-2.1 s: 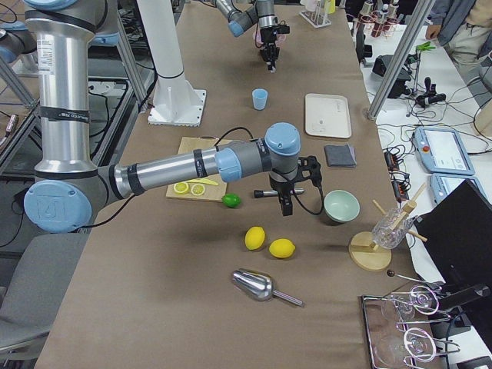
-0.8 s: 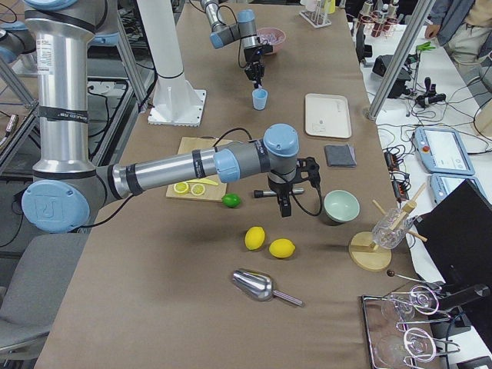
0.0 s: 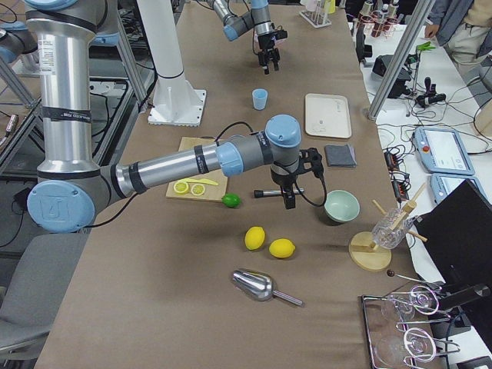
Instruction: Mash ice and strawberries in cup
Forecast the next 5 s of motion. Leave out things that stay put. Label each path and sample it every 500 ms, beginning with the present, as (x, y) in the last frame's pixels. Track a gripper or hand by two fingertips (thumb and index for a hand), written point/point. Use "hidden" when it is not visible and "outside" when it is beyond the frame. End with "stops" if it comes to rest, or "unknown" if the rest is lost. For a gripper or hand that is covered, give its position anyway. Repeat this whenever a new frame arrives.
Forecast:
robot's left gripper: (277, 73)/(268, 76) (293, 50)/(284, 53) (304, 25)/(296, 29) (309, 8)/(302, 12) (308, 1)/(301, 6) stops
robot's right gripper: (283, 182)/(289, 206) (295, 159)/(304, 180) (297, 132)/(305, 150) (287, 126)/(294, 142) (280, 133)/(287, 148) (278, 142)/(285, 155) (280, 150)/(287, 163) (281, 151)/(288, 164) (280, 152)/(287, 162) (280, 153)/(285, 162) (281, 156)/(284, 161)

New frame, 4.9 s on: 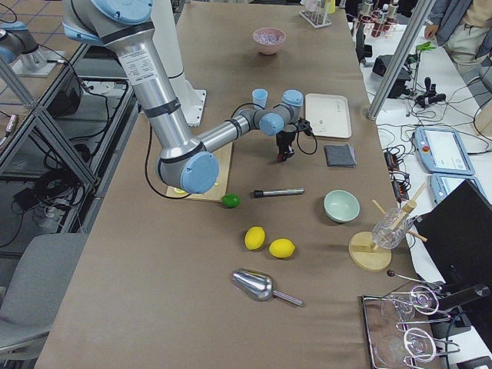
red strawberry: (281, 158) (286, 140) (291, 123) (287, 108) (279, 95) (271, 86) (265, 83) (262, 84) (263, 87) (263, 90) (263, 95)
person's hand: (432, 37)/(427, 39) (432, 37)/(427, 39) (433, 37)/(427, 39) (437, 37)/(433, 40) (443, 36)/(440, 41) (441, 39)/(437, 44) (442, 39)/(438, 44) (444, 39)/(441, 44) stops
robot's right gripper: (281, 156)/(284, 161) (288, 146)/(291, 150) (292, 123)/(295, 128) (289, 103)/(293, 107) (279, 93)/(284, 97) (272, 83)/(276, 87) (264, 81)/(268, 85) (262, 84)/(266, 87) (262, 86)/(266, 89) stops

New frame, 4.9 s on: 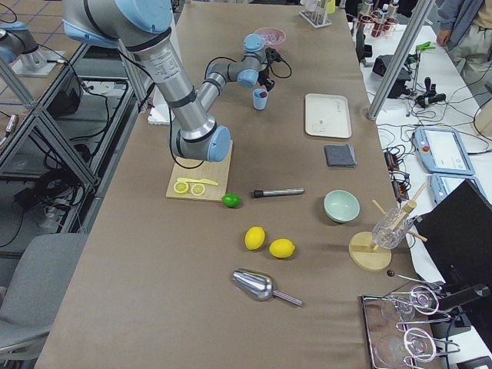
robot's left gripper: (303, 1)/(297, 6) (303, 1)/(297, 6) (303, 1)/(297, 6) (303, 0)/(297, 5) (304, 0)/(297, 5) outside/(299, 5) outside/(299, 4) outside/(301, 4) outside/(304, 7) stops
robot's right gripper: (263, 87)/(268, 91) (262, 82)/(272, 90) (270, 81)/(282, 92) (288, 91)/(299, 105) (301, 112)/(310, 127) (304, 139)/(310, 155) (302, 160)/(307, 177) (299, 171)/(303, 188) (297, 179)/(301, 196) (294, 183)/(298, 197) (294, 188)/(296, 196)

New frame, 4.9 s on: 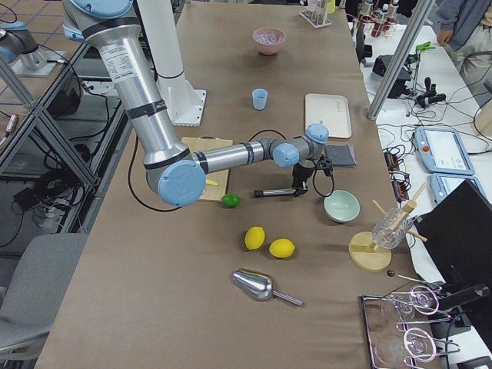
steel muddler with black tip: (279, 192) (281, 191) (290, 176) (300, 159) (308, 138) (314, 115) (313, 93) (301, 75) (290, 68) (282, 65) (275, 67)
robot's left gripper: outside/(306, 8) (314, 1)/(307, 9) (314, 1)/(307, 9) (313, 2)/(306, 10) (309, 5)/(302, 12) (308, 6)/(302, 13) (308, 8)/(302, 14) (306, 9)/(301, 16) (304, 10)/(298, 17) (301, 12)/(296, 18) (298, 12)/(293, 18)
robot's right gripper: (294, 187)/(296, 196) (296, 189)/(297, 193) (306, 180)/(308, 185) (317, 160)/(319, 165) (327, 127)/(330, 132) (334, 104)/(337, 110) (328, 79)/(331, 84) (314, 58)/(317, 63) (301, 52)/(304, 57) (287, 51)/(290, 56) (279, 54)/(281, 58)

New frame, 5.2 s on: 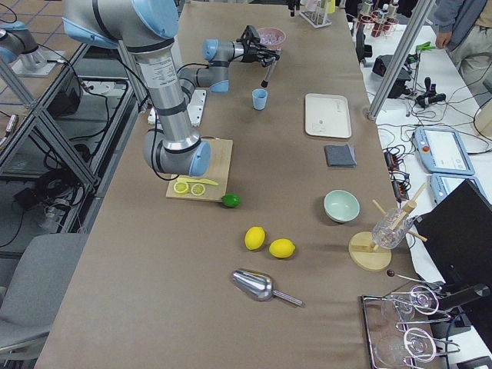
steel muddler with black tip: (271, 68) (270, 70) (268, 73) (267, 75) (266, 73) (266, 71) (266, 69) (270, 67) (270, 71) (269, 75) (268, 78)
robot's right gripper: (277, 55)/(279, 58) (274, 56)/(276, 60) (273, 60)/(276, 63) (272, 63)/(274, 67) (271, 67)/(273, 70) (271, 65)/(273, 69) (271, 56)/(273, 60) (275, 53)/(278, 56) (276, 58)/(279, 61) (276, 62)/(279, 66) (273, 66)/(276, 69)

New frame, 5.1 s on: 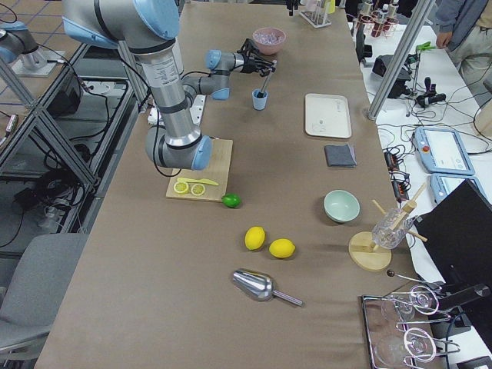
steel muddler with black tip: (268, 79) (270, 73) (272, 68) (287, 76) hidden hidden hidden hidden hidden hidden hidden
robot's left gripper: (296, 12)/(291, 18) (297, 12)/(292, 18) (297, 12)/(292, 18) (299, 12)/(294, 18) (302, 8)/(297, 14) (303, 4)/(297, 10) (303, 1)/(297, 8) stops
robot's right gripper: (273, 67)/(275, 70) (273, 64)/(276, 67) (280, 54)/(282, 58) (298, 60)/(301, 64) (313, 81)/(316, 86) (320, 110)/(322, 115) (316, 136)/(317, 142) (312, 158)/(313, 165) (307, 172)/(308, 178) (305, 183)/(306, 189) (304, 185)/(304, 191)

